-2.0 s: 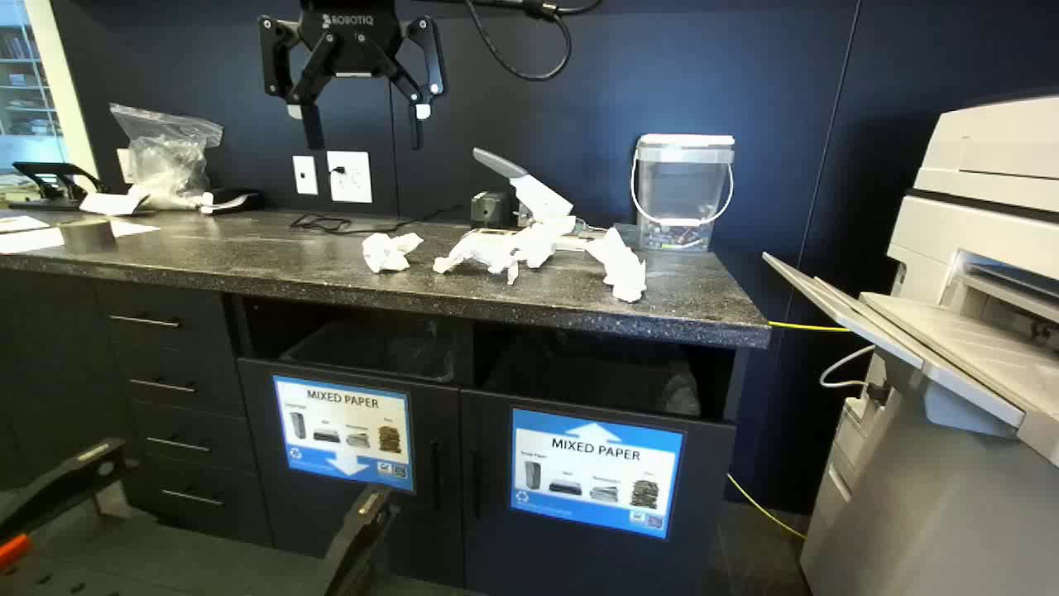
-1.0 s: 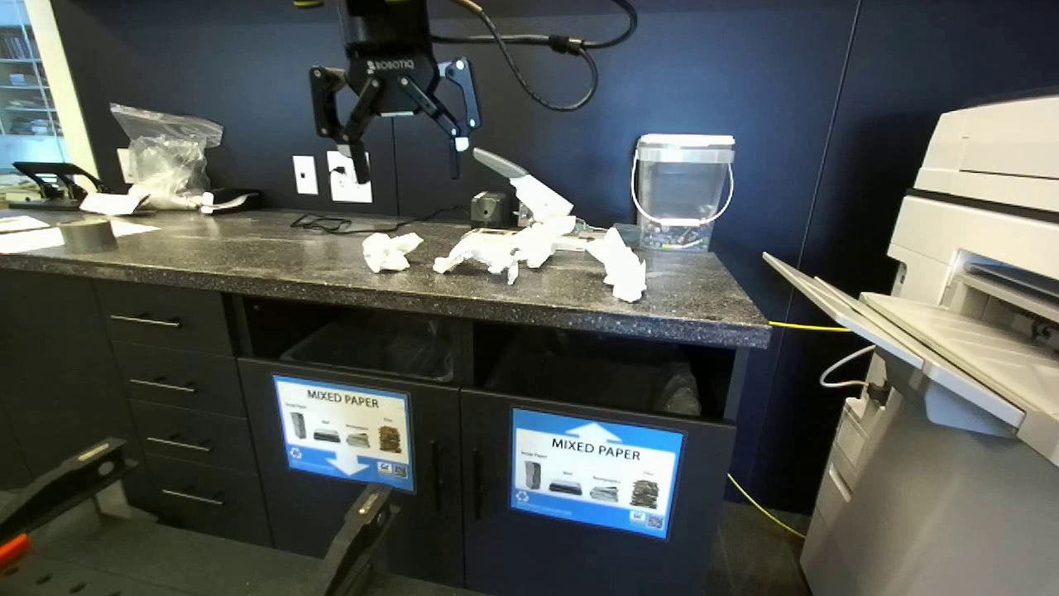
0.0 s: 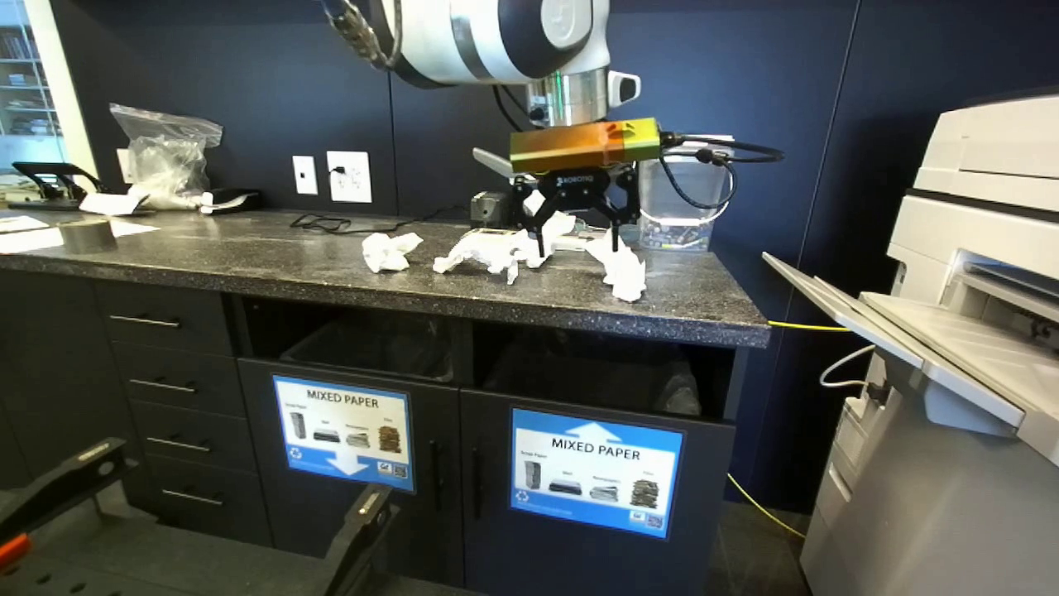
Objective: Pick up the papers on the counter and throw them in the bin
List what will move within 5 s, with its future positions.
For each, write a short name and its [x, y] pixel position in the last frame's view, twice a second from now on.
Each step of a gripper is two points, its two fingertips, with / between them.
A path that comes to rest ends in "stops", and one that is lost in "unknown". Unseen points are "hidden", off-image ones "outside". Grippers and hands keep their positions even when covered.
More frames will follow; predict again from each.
crumpled white paper: [619, 265] [619, 265] [619, 265] [621, 269] [624, 272] [624, 274] [616, 275] [607, 276] [591, 278] [567, 288] [539, 301]
gripper: [612, 247]/[546, 254] [653, 240]/[595, 250] [646, 245]/[596, 252] [648, 266]/[601, 271] [650, 266]/[604, 272] [642, 273]/[614, 277] [631, 276]/[622, 277] [624, 283]/[617, 284] [606, 286]/[598, 286] [578, 290]/[569, 291] [546, 302]/[537, 302]

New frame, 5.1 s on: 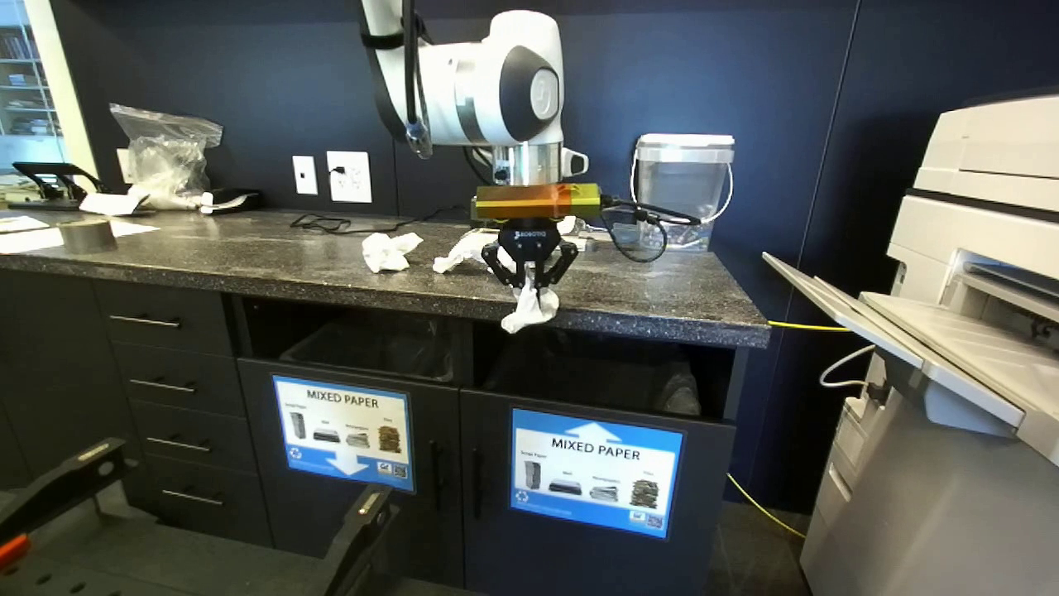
crumpled white paper: [531, 305] [511, 350] [508, 379] [514, 381] [521, 379] hidden hidden hidden hidden hidden hidden
gripper: [537, 308]/[528, 309] [516, 350]/[507, 350] [514, 376]/[506, 375] [516, 377]/[508, 376] [521, 371]/[513, 371] [530, 380]/[522, 379] [540, 374]/[533, 373] [540, 370]/[533, 369] [545, 372]/[520, 368] [558, 371]/[510, 365] [568, 370]/[520, 364]

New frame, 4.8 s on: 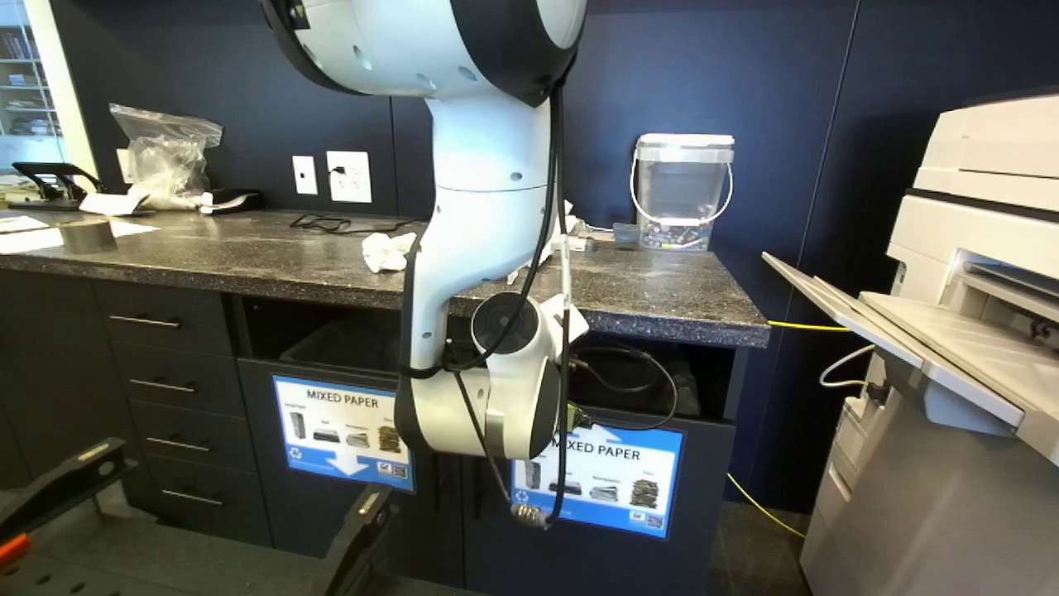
gripper: [562, 369]/[515, 363] [574, 358]/[525, 355] [555, 356]/[503, 355] [530, 313]/[472, 316] [520, 207]/[466, 219] [495, 187]/[449, 200] [474, 214]/[438, 229] [473, 225]/[446, 245] [480, 232]/[461, 255] [488, 243]/[473, 267] [490, 258]/[481, 274]

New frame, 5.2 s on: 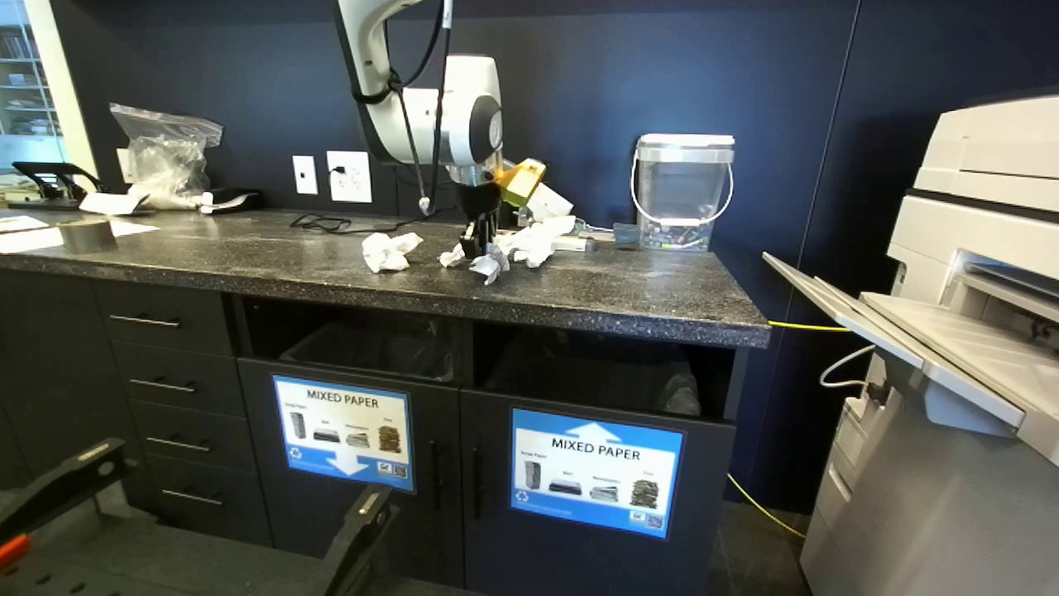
crumpled white paper: [478, 258] [488, 262] [493, 267] [504, 275] [520, 284] [530, 300] [517, 336] [509, 365] [523, 367] [537, 369] [550, 370]
gripper: [488, 261]/[482, 272] [495, 271]/[493, 274] [500, 277]/[496, 280] [515, 283]/[510, 286] [542, 296]/[536, 298] [553, 304]/[546, 306] [541, 339]/[532, 341] [524, 380]/[515, 380] [526, 378]/[517, 378] [535, 392]/[527, 391] [549, 389]/[541, 387]

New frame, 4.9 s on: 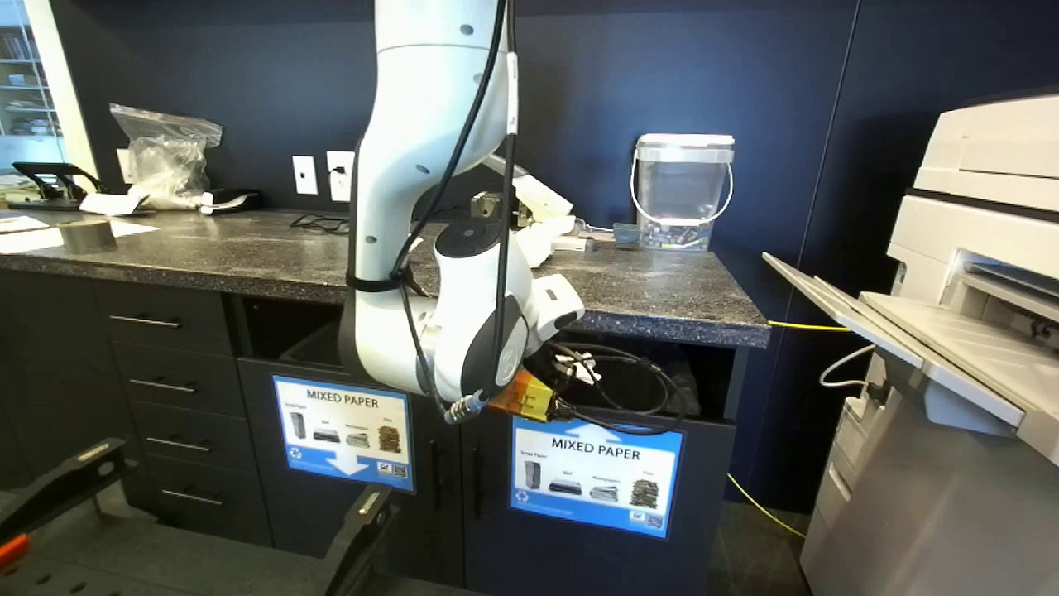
crumpled white paper: [548, 371] [557, 368] [562, 372] [566, 381] [571, 381] hidden hidden hidden hidden hidden hidden
gripper: [546, 391]/[538, 389] [555, 381]/[547, 379] [560, 381]/[553, 379] [567, 383]/[561, 381] [573, 380]/[567, 377] [580, 383]/[557, 373] [583, 377]/[542, 360] [566, 387]/[523, 375] [556, 384]/[506, 378] [575, 309]/[518, 310] [593, 246]/[540, 246]

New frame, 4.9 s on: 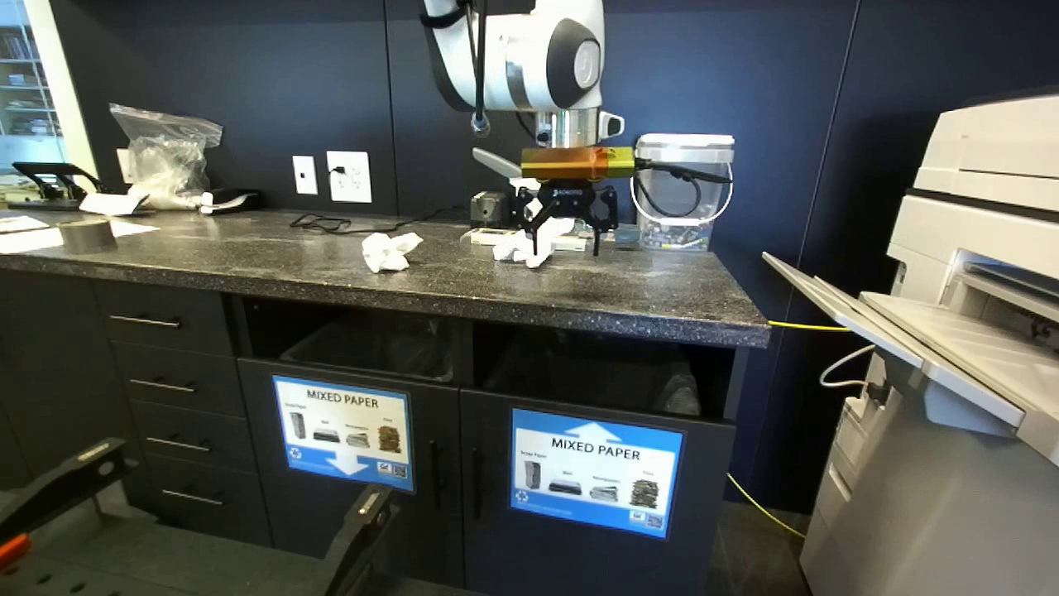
crumpled white paper: [534, 238] [534, 238] [534, 238] [534, 239] [531, 242] [529, 243] [528, 243] [525, 244] [517, 246] [508, 250] [502, 259]
gripper: [595, 254]/[540, 255] [579, 237]/[529, 233] [576, 234]/[530, 226] [555, 236]/[514, 224] [545, 247]/[507, 233] [544, 257]/[506, 244] [543, 259]/[507, 252] [529, 260]/[515, 259] [515, 262]/[508, 263] [506, 267]/[498, 268] [501, 277]/[493, 278]

